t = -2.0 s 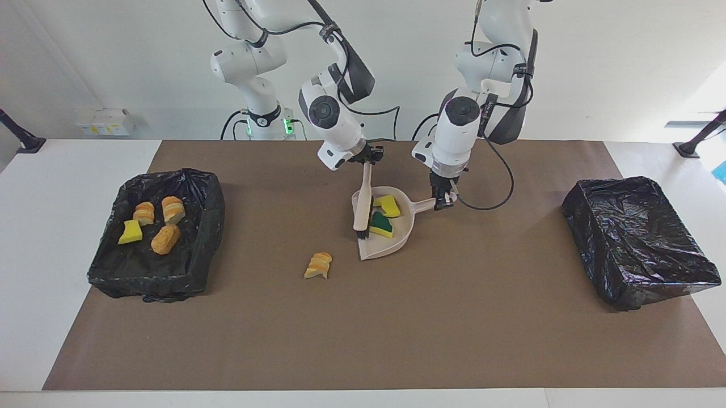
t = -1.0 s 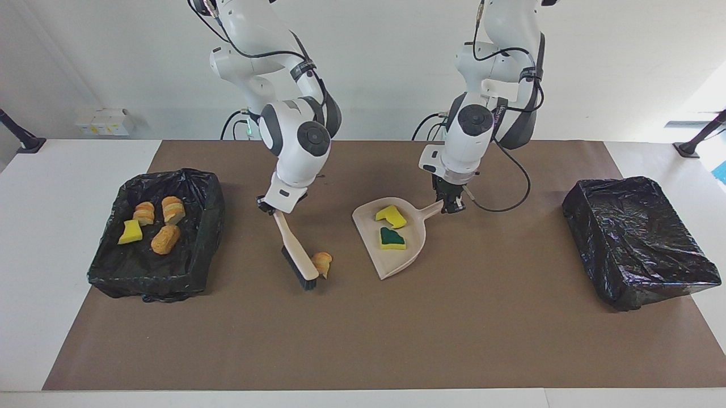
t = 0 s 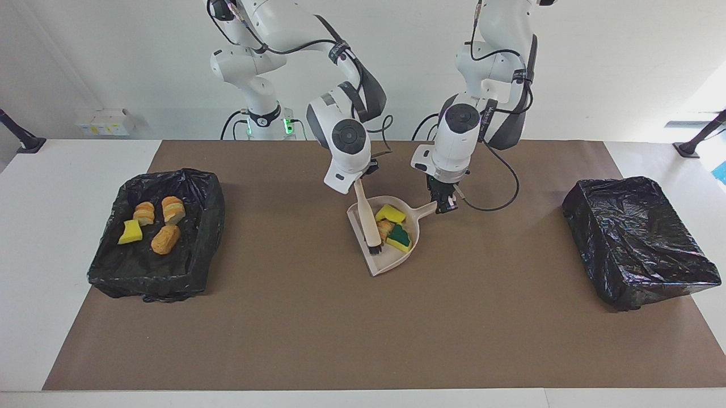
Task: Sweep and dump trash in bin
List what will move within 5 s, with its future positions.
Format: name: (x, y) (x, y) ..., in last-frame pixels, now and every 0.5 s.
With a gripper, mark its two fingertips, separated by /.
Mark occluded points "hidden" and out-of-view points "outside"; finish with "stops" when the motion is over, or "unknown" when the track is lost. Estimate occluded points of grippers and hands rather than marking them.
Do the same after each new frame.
beige hand brush: (366, 215) (341, 191) (336, 172) (357, 174) (379, 178) stops
beige dustpan: (387, 232) (388, 233) (422, 236) (480, 231) (548, 219) (611, 206) (666, 213) (679, 224) (710, 204) (703, 203) (634, 230)
croissant piece: (383, 230) (380, 232) (412, 235) (467, 229) (533, 217) (594, 205) (644, 212) (642, 229) (634, 235) (634, 236) hidden
yellow sponge piece: (390, 214) (392, 215) (425, 218) (481, 212) (548, 202) (609, 190) (660, 194) (659, 206) (643, 205) (649, 216) (650, 218)
green and yellow sponge piece: (398, 238) (400, 239) (436, 244) (493, 241) (560, 230) (625, 217) (680, 222) (683, 234) (673, 237) (666, 240) (665, 240)
robot's left gripper: (433, 205)/(438, 213) (436, 209)/(440, 217) (473, 210)/(478, 219) (539, 210)/(546, 220) (609, 202)/(615, 211) (683, 180)/(690, 190) outside outside outside outside (692, 178)/(704, 187)
robot's right gripper: (351, 179)/(359, 177) (335, 151)/(344, 150) (325, 131)/(334, 131) (362, 141)/(370, 141) (374, 145)/(381, 145) (373, 146)/(380, 146) (362, 154)/(384, 152) (332, 178)/(363, 178) (267, 185)/(303, 188) (207, 153)/(247, 156) (173, 129)/(215, 133)

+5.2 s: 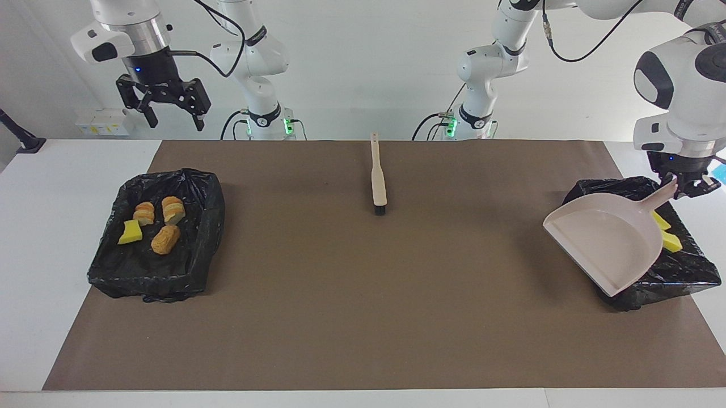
beige dustpan: (609, 238) (563, 259) (506, 273) (435, 278) (393, 277) (383, 273) stops
robot's left gripper: (664, 187)/(676, 195) (584, 204)/(597, 210) (506, 212)/(518, 214) (425, 222)/(436, 223) (375, 224)/(386, 225) (382, 225)/(411, 225) (446, 235)/(480, 234) (516, 212)/(554, 215) (545, 160)/(584, 163) (556, 150)/(595, 153) (559, 137)/(598, 139)
robot's right gripper: (155, 125)/(198, 128) (144, 134)/(183, 138) (144, 134)/(183, 139) (147, 135)/(186, 139) stops

